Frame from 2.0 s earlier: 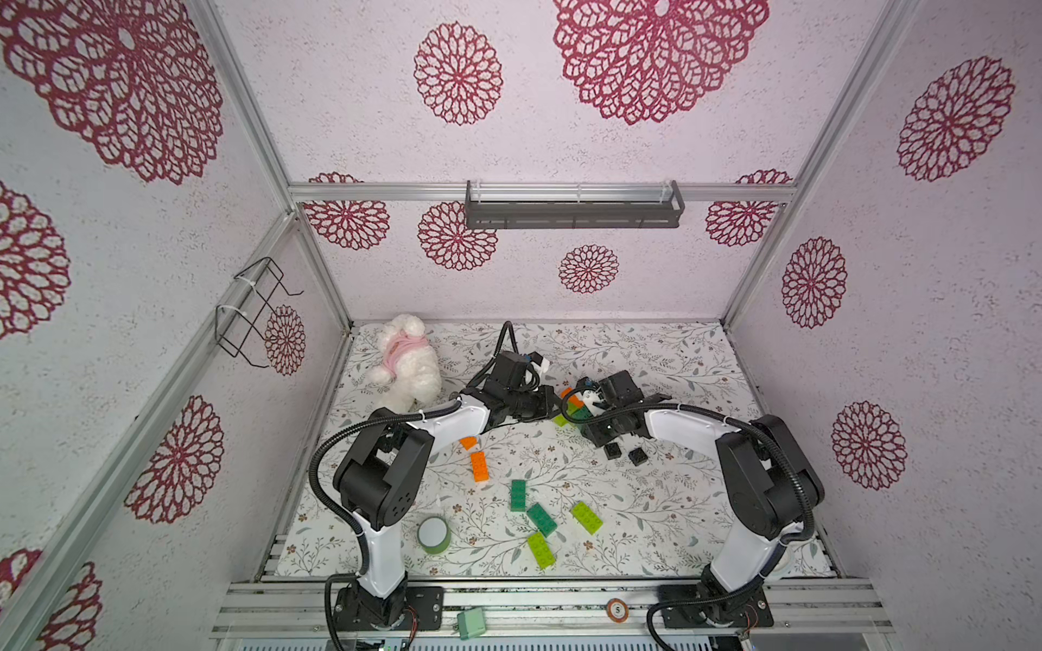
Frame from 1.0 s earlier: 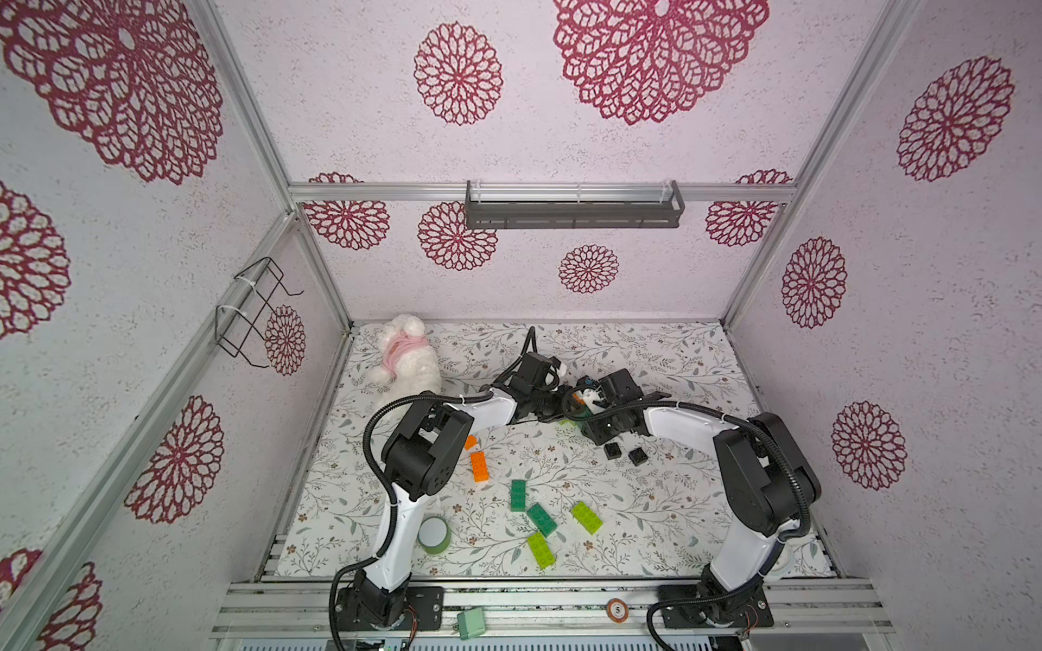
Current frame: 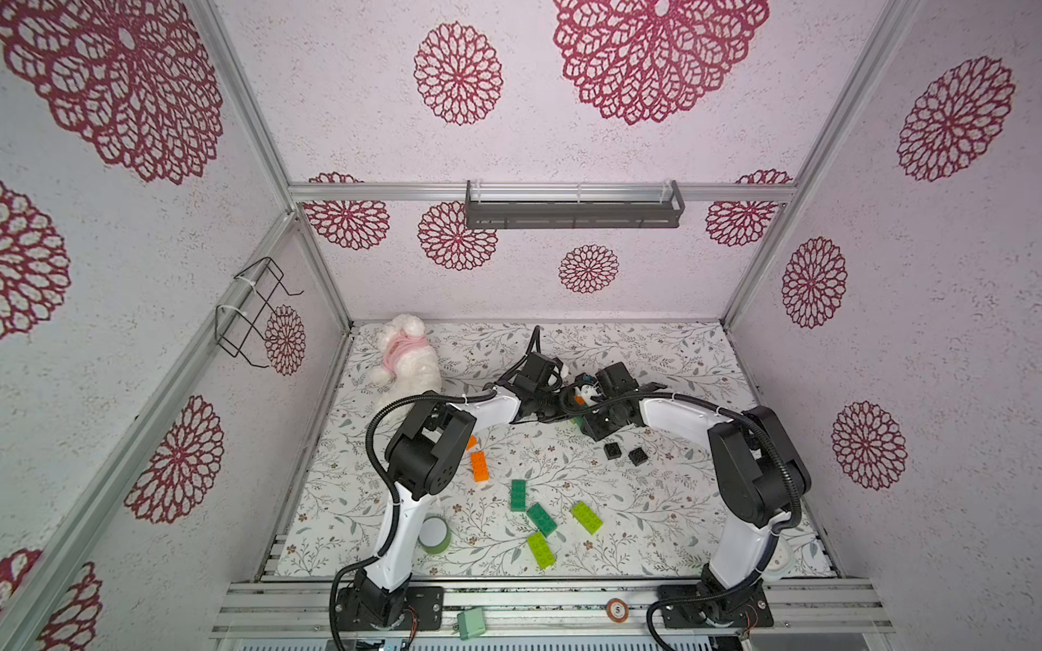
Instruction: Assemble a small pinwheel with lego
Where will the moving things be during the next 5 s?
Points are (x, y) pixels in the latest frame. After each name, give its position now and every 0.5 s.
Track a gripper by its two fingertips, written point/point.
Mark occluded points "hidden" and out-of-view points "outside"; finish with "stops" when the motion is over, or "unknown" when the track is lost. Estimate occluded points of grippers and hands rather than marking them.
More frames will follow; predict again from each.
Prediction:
robot's left gripper: (580, 412)/(581, 411) (581, 411)/(583, 411) (581, 410)/(582, 410) (579, 407)/(581, 406) (574, 404)/(576, 403) (581, 407)/(583, 407) (580, 408)/(581, 408) (571, 415)/(572, 414) (562, 427)/(564, 426) (571, 398)/(577, 396) (578, 407)/(583, 406)

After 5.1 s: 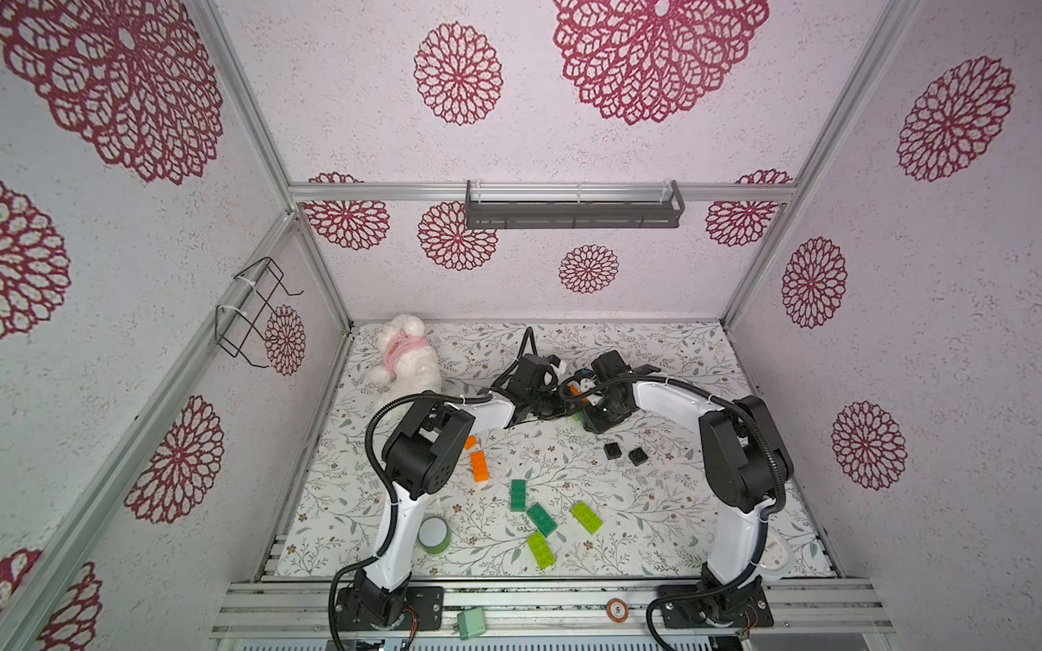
robot's left gripper: (581, 406)/(584, 405) (584, 404)/(586, 404) (583, 404)/(585, 404) (583, 404)/(584, 404) (582, 405)/(584, 405) (580, 411)/(582, 411) (573, 413)/(575, 413) (574, 393)/(576, 391) (520, 388)/(539, 386) (509, 388)/(533, 390) (508, 390)/(531, 405)
robot's right gripper: (587, 428)/(597, 423) (587, 428)/(597, 423) (587, 428)/(597, 423) (587, 428)/(597, 423) (587, 427)/(597, 423) (589, 434)/(599, 429) (586, 435)/(596, 431) (585, 416)/(596, 412) (575, 452)/(586, 447) (573, 456)/(585, 450) (567, 459)/(597, 445)

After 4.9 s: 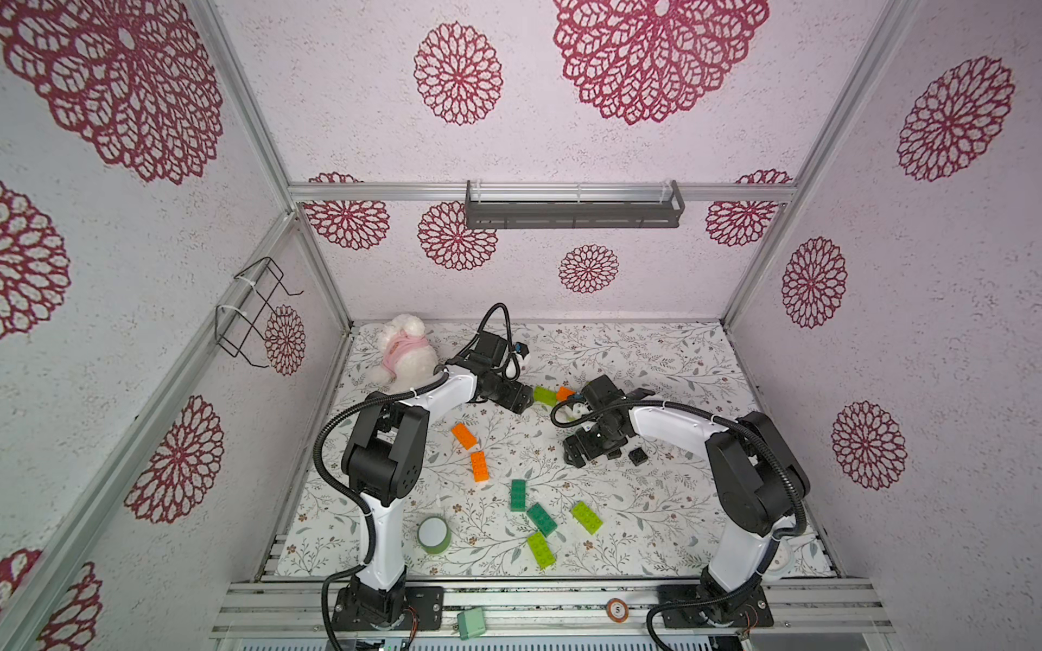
robot's left gripper: (508, 390)/(532, 403) (505, 387)/(526, 403) (516, 386)/(530, 405) (520, 387)/(529, 408) (529, 384)/(534, 406) (543, 386)/(545, 407) (547, 391)/(548, 410) (547, 396)/(548, 414) (546, 400)/(547, 412) (534, 413)/(539, 423) (547, 419)/(557, 426)
robot's right gripper: (567, 461)/(598, 446) (569, 458)/(601, 445) (579, 415)/(610, 417) (589, 404)/(611, 420) (588, 401)/(607, 417) (588, 406)/(609, 422) (590, 411)/(612, 427) (591, 410)/(613, 426) (592, 409)/(615, 424) (588, 402)/(612, 418) (574, 396)/(597, 411)

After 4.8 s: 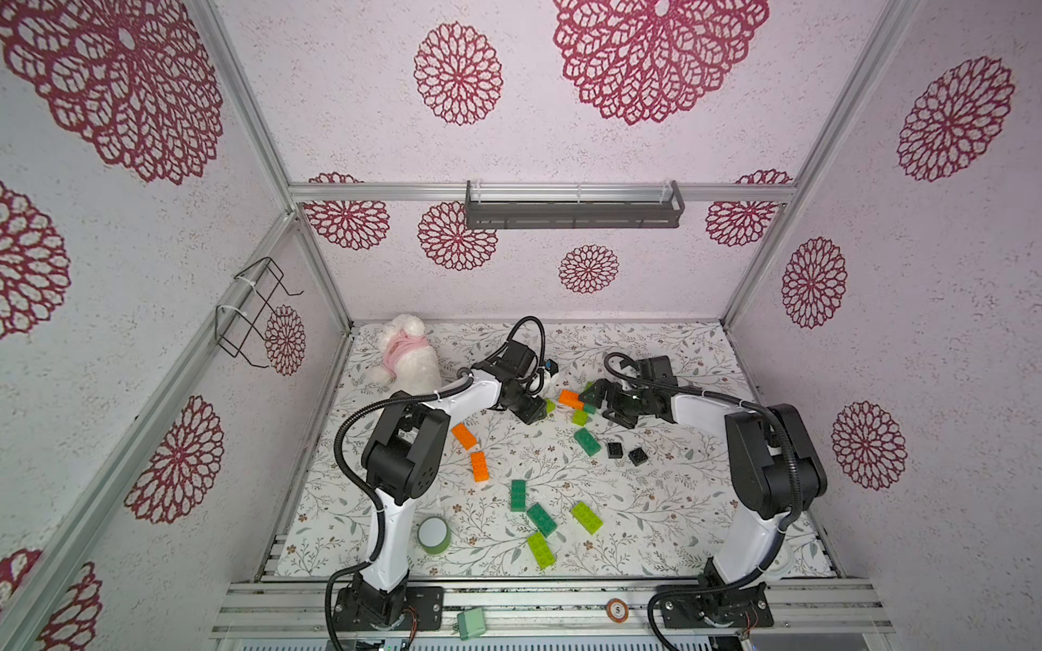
lime lego brick: (544, 405) hidden hidden hidden hidden hidden hidden hidden hidden hidden (580, 413)
robot's left gripper: (536, 409)/(545, 417) (550, 419)/(561, 425) (560, 414)/(571, 420) (564, 418)/(576, 424) (563, 415)/(575, 421) (567, 410)/(579, 417) (566, 411)/(578, 417) (568, 412)/(580, 418) (565, 415)/(581, 423) (561, 418)/(579, 427) (555, 415)/(573, 429)
robot's right gripper: (579, 398)/(602, 413) (580, 398)/(605, 413) (606, 392)/(629, 406) (588, 405)/(589, 405) stops

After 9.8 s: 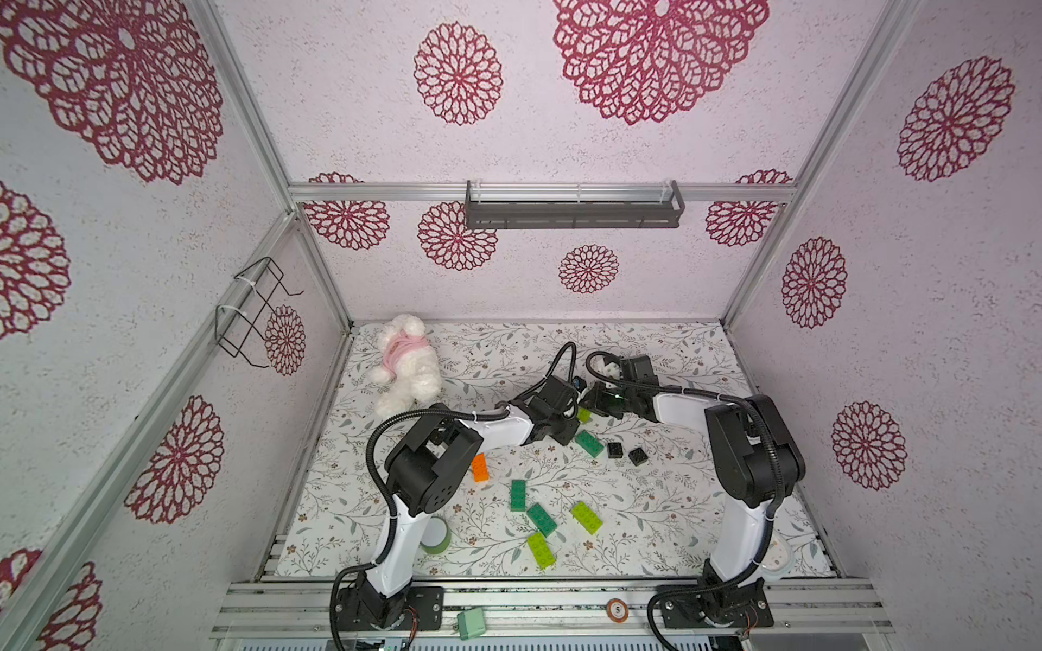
robot's left gripper: (562, 418)/(573, 425) (537, 416)/(559, 428) (507, 397)/(542, 405) (490, 397)/(522, 391) (486, 398)/(517, 389) (482, 399)/(514, 390) (479, 400)/(511, 391) (480, 398)/(512, 390) (486, 383)/(514, 375) (532, 397)/(547, 395) (553, 405)/(562, 403)
robot's right gripper: (580, 404)/(581, 404) (572, 399)/(582, 404) (596, 430)/(612, 432) (586, 446)/(602, 442) (585, 453)/(601, 448) (588, 455)/(601, 450) (598, 455)/(609, 452) (601, 439)/(612, 437) (589, 439)/(600, 437) (589, 430)/(600, 427) (588, 427)/(598, 423)

